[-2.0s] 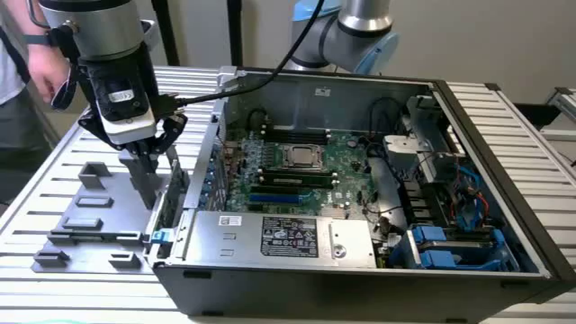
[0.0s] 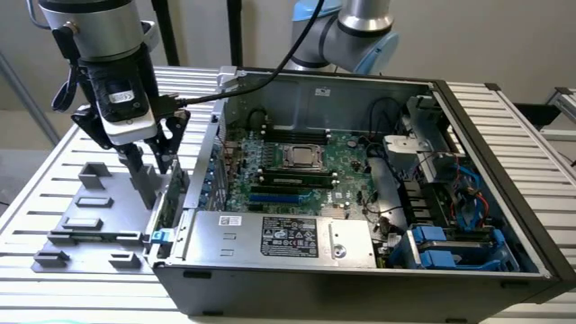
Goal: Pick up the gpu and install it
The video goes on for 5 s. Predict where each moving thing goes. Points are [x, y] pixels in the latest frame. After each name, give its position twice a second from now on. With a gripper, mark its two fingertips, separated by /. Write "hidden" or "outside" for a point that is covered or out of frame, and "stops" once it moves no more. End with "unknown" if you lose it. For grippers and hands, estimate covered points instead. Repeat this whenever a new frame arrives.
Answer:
gripper: [164, 171]/[141, 169] [167, 175]/[140, 173] [168, 180]/[142, 179] [168, 187]/[142, 185] [168, 192]/[142, 191] [170, 195]/[144, 194] [170, 197]/[145, 196] [170, 200]/[145, 200] stops

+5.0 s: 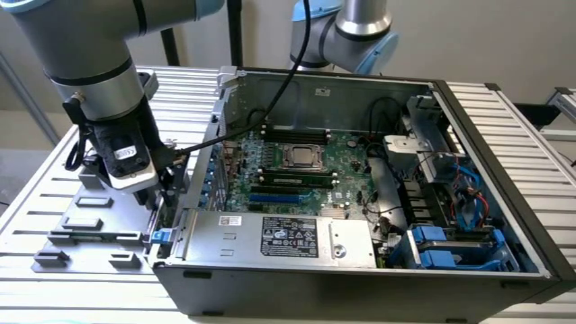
gripper: [170, 203]/[146, 202] [170, 203]/[146, 202] [171, 204]/[147, 203] [172, 204]/[148, 204] [172, 205]/[149, 204] [172, 206]/[149, 205] [173, 206]/[149, 205] [173, 206]/[150, 205] [171, 206]/[153, 206] [169, 206]/[156, 206] [168, 206]/[158, 206]

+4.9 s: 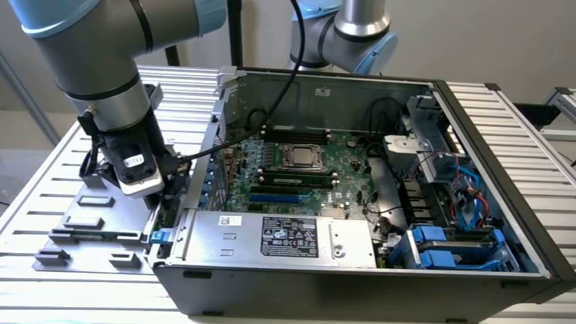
graphics card: [166, 203] [166, 203] [165, 203] [164, 202] [162, 201] [160, 200] [158, 196] [154, 189] [150, 182] [146, 175] [142, 167]
gripper: [168, 206]/[158, 206] [168, 206]/[158, 206] [168, 206]/[158, 206] [167, 205]/[157, 205] [166, 204]/[156, 204] [164, 201]/[154, 201] [162, 196]/[151, 195] [158, 189]/[147, 188] [154, 180]/[143, 179] [149, 170]/[138, 169] [146, 158]/[133, 158]

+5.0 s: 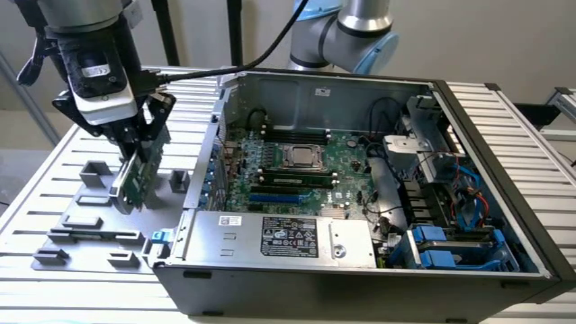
graphics card: [142, 167] [146, 157] [149, 146] [153, 136] [170, 132] [187, 128] [203, 123] [222, 125] [243, 124] [265, 122] [284, 119]
gripper: [146, 158]/[133, 158] [145, 146]/[132, 146] [153, 134]/[139, 133] [162, 120]/[148, 119] [176, 105]/[161, 104] [194, 101]/[179, 100] [214, 102]/[200, 100] [234, 102]/[220, 101] [255, 102]/[240, 101] [274, 103]/[260, 102] [292, 104]/[278, 103]

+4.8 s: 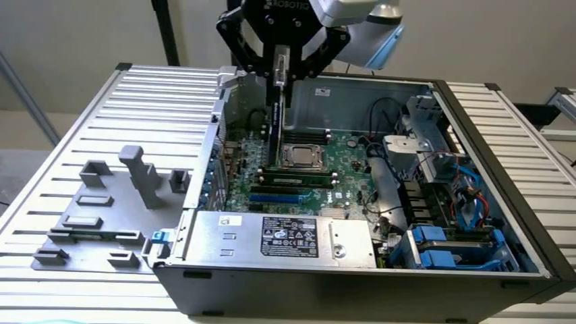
graphics card: [277, 121] [293, 117] [304, 115] [308, 116] [312, 116] [316, 117] [318, 117] stops
gripper: [285, 103]/[272, 102] [301, 104]/[288, 103] [312, 104]/[299, 103] [318, 103]/[306, 102] [318, 107]/[306, 106] [321, 109]/[309, 109] [323, 112]/[312, 112] stops

